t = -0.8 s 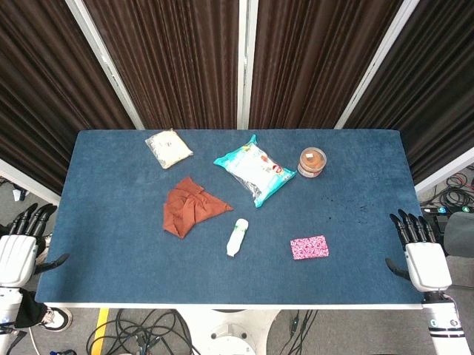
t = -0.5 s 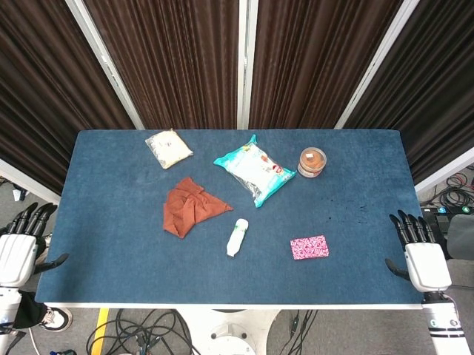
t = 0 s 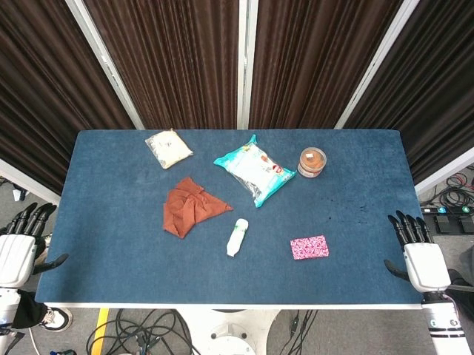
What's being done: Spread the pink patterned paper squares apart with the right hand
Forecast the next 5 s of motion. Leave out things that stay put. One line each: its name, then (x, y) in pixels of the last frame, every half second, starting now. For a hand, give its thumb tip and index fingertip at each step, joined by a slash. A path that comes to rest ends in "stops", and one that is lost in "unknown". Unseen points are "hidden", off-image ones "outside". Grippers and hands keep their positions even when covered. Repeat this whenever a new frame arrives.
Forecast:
pink patterned paper square: (307, 248) (307, 248) (307, 248) (307, 248) (307, 248) (307, 248) (307, 248) (307, 248) (307, 247) (305, 242) (292, 229)
left robot hand: (68, 255)/(56, 206) (70, 257)/(59, 207) (68, 258)/(57, 208) (62, 258)/(49, 208) (59, 259)/(45, 209) (57, 259)/(42, 209) stops
right robot hand: (384, 260)/(388, 215) (368, 256)/(367, 212) (339, 254)/(332, 223) (322, 257)/(312, 230) (315, 259)/(304, 233) (312, 259)/(303, 233) (311, 258)/(302, 234) (311, 258)/(302, 234) (312, 257)/(303, 234) (309, 252)/(301, 229) (297, 239)/(289, 216)

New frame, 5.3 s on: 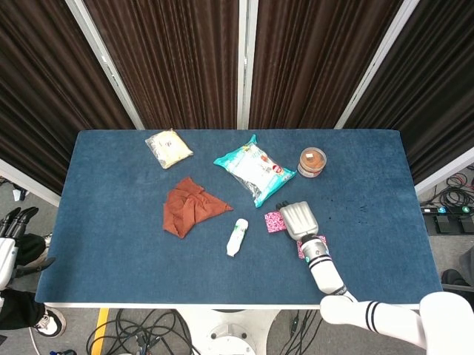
pink patterned paper square: (313, 247) (313, 247) (313, 247) (313, 247) (313, 247) (313, 247) (312, 246) (315, 239) (321, 224) (323, 212) (322, 213)
right robot hand: (286, 231)/(277, 208) (286, 233)/(274, 209) (295, 237)/(282, 208) (318, 253)/(306, 227) (317, 257)/(305, 233) (314, 258)/(304, 234) (313, 257)/(303, 234) (316, 250)/(307, 225) (321, 236)/(314, 211) (321, 223)/(315, 199) (326, 224)/(317, 192)

